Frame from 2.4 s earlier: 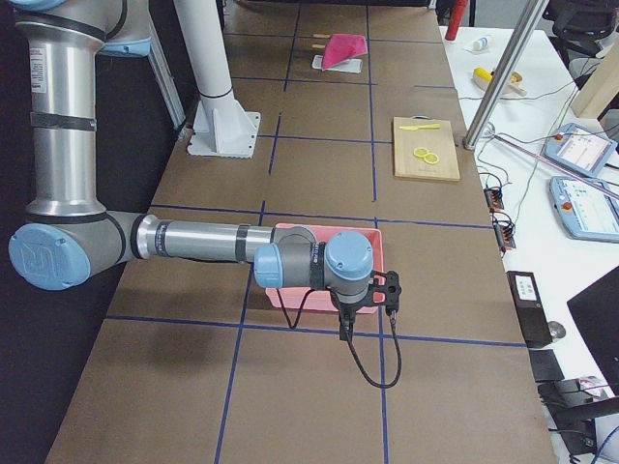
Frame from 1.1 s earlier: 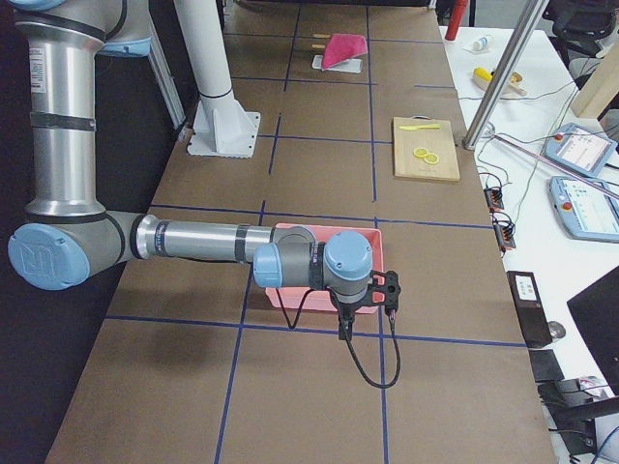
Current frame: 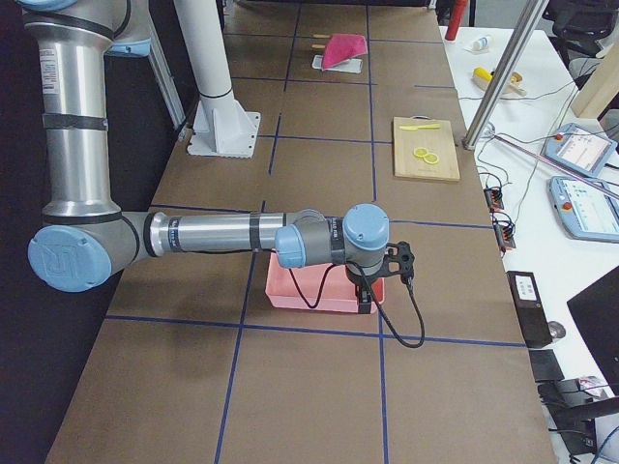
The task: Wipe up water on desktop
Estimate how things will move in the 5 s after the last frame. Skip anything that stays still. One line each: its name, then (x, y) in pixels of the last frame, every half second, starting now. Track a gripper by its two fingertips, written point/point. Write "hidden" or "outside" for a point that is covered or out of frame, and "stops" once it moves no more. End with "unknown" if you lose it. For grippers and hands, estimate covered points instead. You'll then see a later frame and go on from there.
robot's left gripper: outside/(354, 3) (356, 2)/(354, 8) (356, 5)/(355, 10) (354, 13)/(354, 16) (349, 27)/(349, 30) (347, 32)/(347, 35) (347, 35)/(347, 37) (347, 36)/(347, 38) stops
robot's right gripper: (360, 273)/(362, 306) (362, 265)/(366, 297) (364, 260)/(368, 292) (365, 257)/(369, 289) (364, 252)/(368, 283) (363, 242)/(366, 273) (364, 236)/(367, 267) stops

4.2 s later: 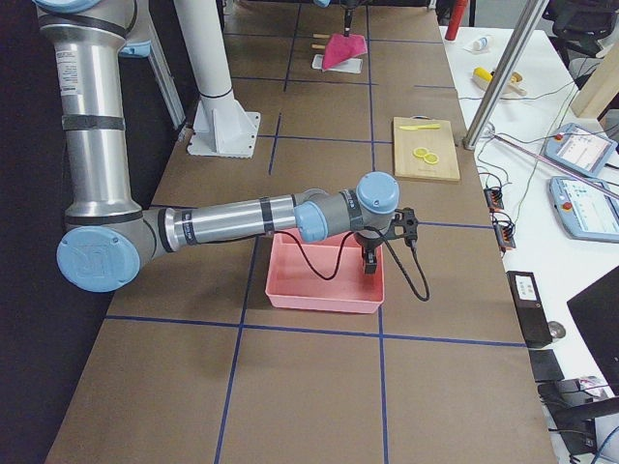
pink cloth: (342, 49) (342, 48) (342, 47) (349, 49) (359, 51) (369, 54) (371, 66) (368, 83) (362, 87) (355, 91) (350, 93)
robot's left gripper: (345, 38)/(345, 39) (343, 38)/(343, 38) (343, 36)/(343, 36) (348, 24)/(348, 24) (365, 15)/(365, 15) (373, 32)/(373, 32) (372, 55)/(372, 55) (369, 68)/(370, 68) (361, 76)/(362, 76) (356, 78)/(356, 78) (353, 76)/(354, 76)
robot's right gripper: (364, 236)/(367, 267) (364, 237)/(367, 267) (365, 235)/(367, 266) (366, 225)/(369, 255) (365, 182)/(369, 210) (358, 130)/(362, 155) (347, 92)/(355, 113) (337, 82)/(347, 99) stops

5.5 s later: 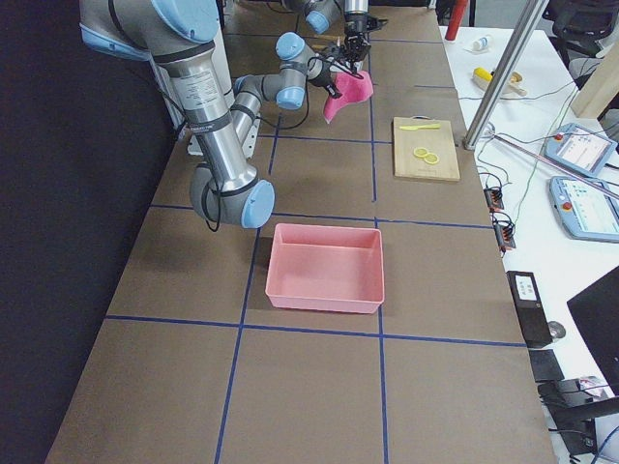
pink cloth: (348, 92) (348, 94) (348, 96) (342, 106) (336, 116) (326, 126) (312, 136) (297, 146) (299, 159) (322, 175) (343, 189)
robot's left gripper: (353, 77)/(353, 76) (353, 77)/(353, 77) (350, 77)/(356, 76) (349, 69)/(366, 68) (355, 49)/(368, 47) (356, 28)/(364, 29) (349, 12)/(355, 16) (347, 4)/(350, 11) stops
robot's right gripper: (334, 86)/(341, 97) (338, 91)/(338, 92) (338, 90)/(338, 90) (339, 90)/(339, 90) (338, 99)/(338, 99) (327, 115)/(327, 115) (301, 128)/(301, 129) (287, 137)/(287, 138) (297, 147)/(296, 148) (326, 170)/(326, 171) (354, 188)/(354, 188)

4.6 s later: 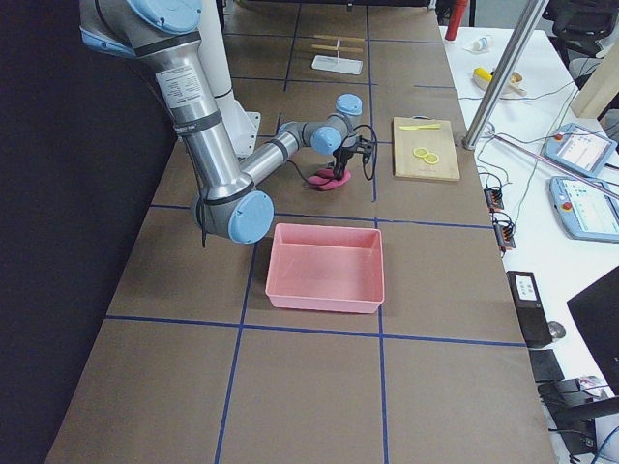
pink cloth: (329, 180) (348, 193) (339, 184) (327, 175) (324, 172) (320, 170) (328, 174) (349, 185) (352, 187) (354, 188) (349, 213)
robot's right gripper: (336, 176)/(336, 177) (357, 189)/(357, 189) (346, 181)/(346, 181) (314, 160)/(314, 161) (291, 144)/(291, 145) (309, 154)/(309, 154) (337, 169)/(337, 170) (354, 172)/(353, 172) (365, 155)/(365, 156) (352, 171)/(351, 171) (335, 221)/(335, 222)

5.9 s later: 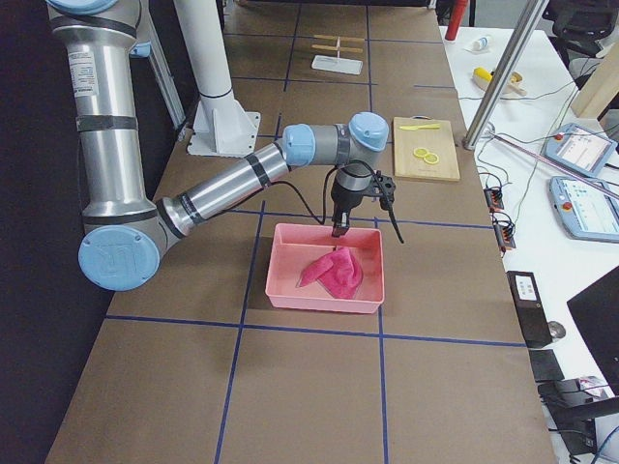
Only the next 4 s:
robot's right gripper: (336, 221)/(335, 236) (342, 219)/(342, 248) (343, 261)/(347, 294) (339, 290)/(342, 324) (344, 303)/(346, 339) (346, 310)/(346, 346) stops

